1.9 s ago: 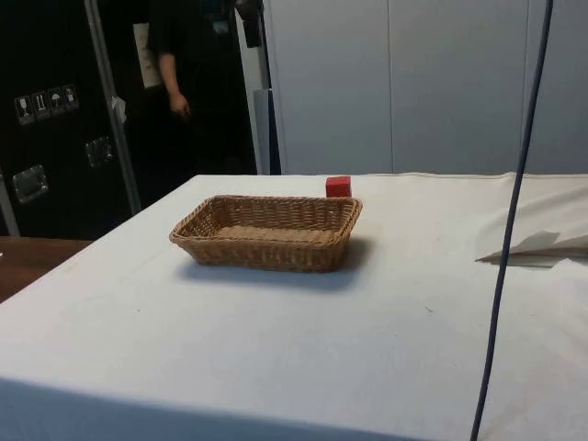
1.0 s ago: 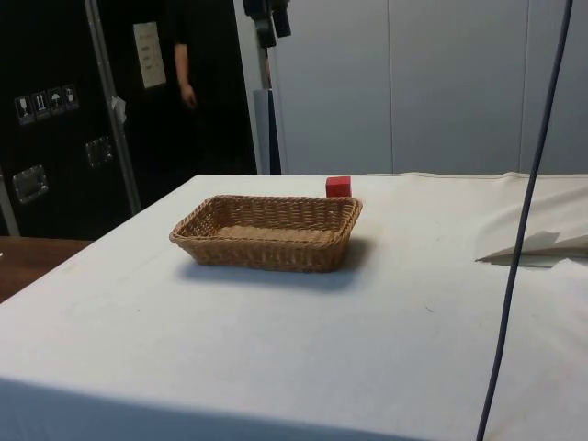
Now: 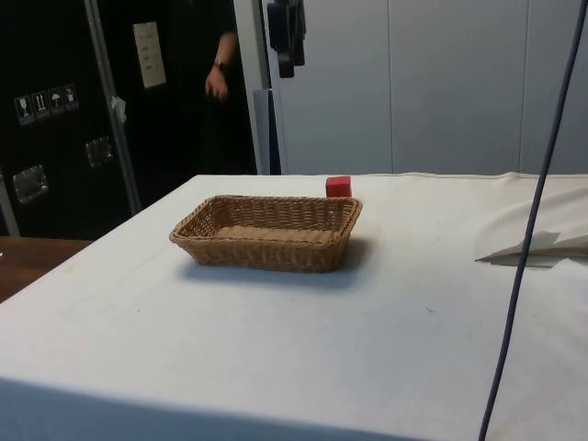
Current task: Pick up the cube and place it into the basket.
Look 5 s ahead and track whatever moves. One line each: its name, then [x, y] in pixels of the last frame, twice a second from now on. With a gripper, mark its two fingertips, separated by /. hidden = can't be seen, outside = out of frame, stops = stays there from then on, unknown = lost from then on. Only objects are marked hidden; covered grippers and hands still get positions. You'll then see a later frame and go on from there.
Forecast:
robot gripper: [287, 75]/[298, 63] [304, 92]/[314, 79] [314, 110]/[323, 95] [321, 123]/[329, 107] [327, 137]/[335, 120] [332, 149]/[340, 135] [334, 164]/[340, 149] [336, 172]/[341, 157] [338, 179]/[342, 165] [337, 187]/[342, 173] [336, 196]/[341, 181]

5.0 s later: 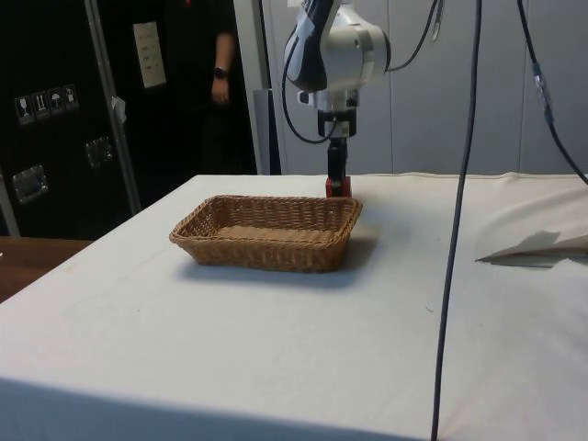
red cube: [338, 188] [338, 188] [331, 176] [324, 161] [312, 144] [299, 140] [287, 147] [278, 159] [268, 171] [262, 192] [263, 220]
robot gripper: [336, 196]/[341, 181] [335, 195]/[339, 186] [329, 182]/[333, 173] [322, 167]/[326, 159] [309, 150]/[314, 143] [295, 145]/[301, 137] [283, 152]/[290, 144] [273, 164]/[281, 156] [263, 176]/[272, 168] [257, 198]/[266, 188] [258, 227]/[267, 216]

